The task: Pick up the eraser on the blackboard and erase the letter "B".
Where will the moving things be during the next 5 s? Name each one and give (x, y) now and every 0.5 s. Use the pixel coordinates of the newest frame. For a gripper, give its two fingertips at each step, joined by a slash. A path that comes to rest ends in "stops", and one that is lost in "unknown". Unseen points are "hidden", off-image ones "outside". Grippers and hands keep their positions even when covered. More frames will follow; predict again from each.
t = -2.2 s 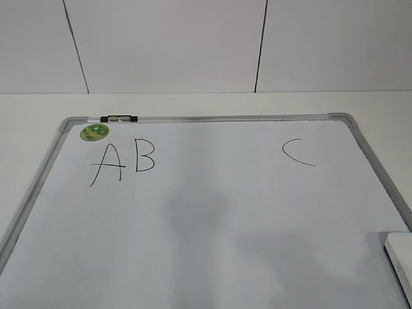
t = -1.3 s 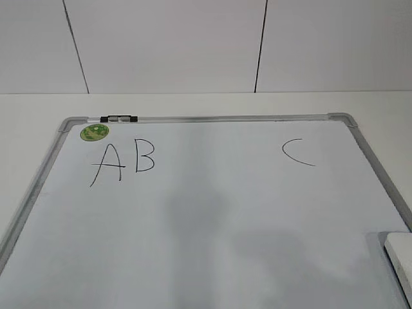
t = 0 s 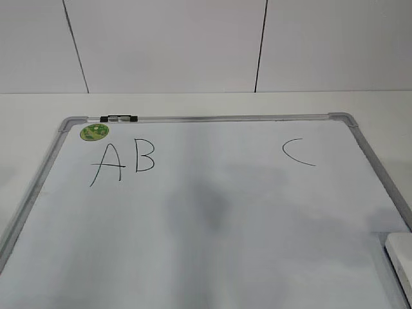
left gripper: outside outside outside (25, 186)/(6, 186) (34, 194)/(14, 194) (34, 196)/(18, 196) (33, 196)/(23, 196) stops

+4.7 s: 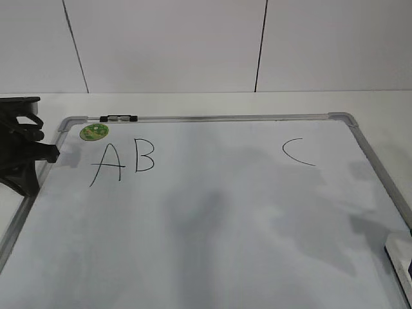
white eraser: (409, 270) (409, 270) (409, 270) (409, 270) (409, 270) (409, 270) (409, 270) (409, 270) (410, 268) (409, 245) (376, 187)
right gripper: (411, 278)/(411, 270) (409, 281)/(411, 274) (406, 287)/(411, 280) (405, 293)/(411, 285) (405, 293)/(411, 285) (404, 289)/(411, 282) (403, 293)/(411, 285) (402, 296)/(411, 287) (403, 293)/(411, 284) (399, 263)/(411, 254) (348, 189)/(389, 179)

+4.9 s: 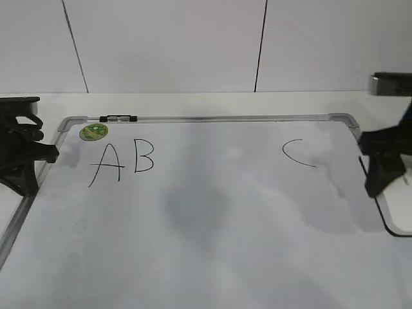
white eraser: (399, 194) (301, 165) (220, 145) (191, 148) (184, 150) (183, 153) stops
right gripper: (371, 196)/(411, 187) (276, 165)/(316, 155) (196, 145)/(236, 133) (169, 149)/(206, 136) (162, 152)/(198, 137) (160, 156)/(197, 140) (159, 160)/(197, 144) (159, 156)/(196, 141) stops

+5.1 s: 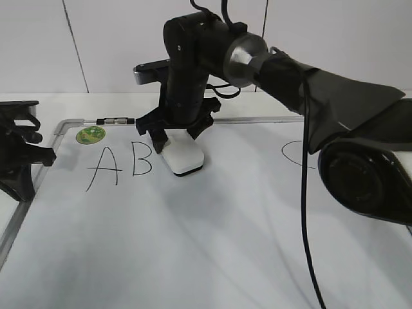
white eraser: (182, 154) (182, 154) (182, 154) (182, 153) (182, 153) (180, 155) (161, 166) (158, 167) (155, 169) (160, 164) (176, 153)
right gripper: (158, 153)/(194, 139) (158, 153)/(195, 140) (158, 153)/(195, 140) (159, 153)/(195, 139) (159, 153)/(196, 139) (156, 155)/(192, 140) (137, 167)/(173, 150) (134, 168)/(171, 151) (131, 169)/(169, 153) (137, 164)/(174, 150) (154, 151)/(190, 140)

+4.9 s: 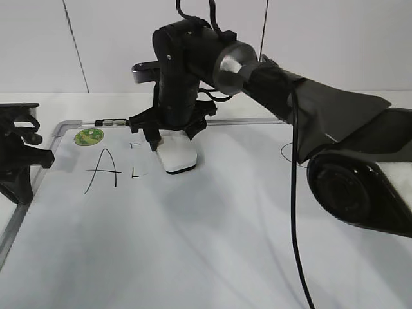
white eraser: (176, 153) (175, 153) (160, 161) (157, 161) (168, 151) (158, 155) (154, 156) (174, 147) (171, 145) (153, 175) (153, 181)
right gripper: (154, 151)/(191, 140) (152, 152)/(189, 139) (137, 160)/(173, 145) (133, 160)/(170, 145) (145, 149)/(182, 138) (135, 154)/(172, 140) (131, 155)/(168, 141) (152, 145)/(188, 134) (147, 144)/(186, 133) (126, 178)/(167, 160) (127, 184)/(168, 166)

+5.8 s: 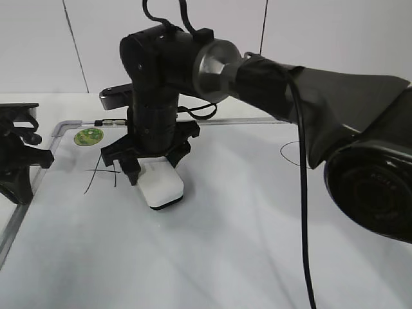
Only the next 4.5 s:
white eraser: (158, 183) (155, 186) (153, 188) (156, 190) (178, 177) (175, 159) (173, 140) (162, 142) (156, 151) (155, 158)
right gripper: (133, 185)/(173, 168) (129, 187)/(170, 171) (127, 189)/(169, 173) (130, 192)/(170, 173) (154, 178)/(192, 161) (151, 159)/(189, 143) (148, 140)/(187, 124) (136, 140)/(175, 125) (131, 149)/(168, 134) (131, 158)/(167, 141)

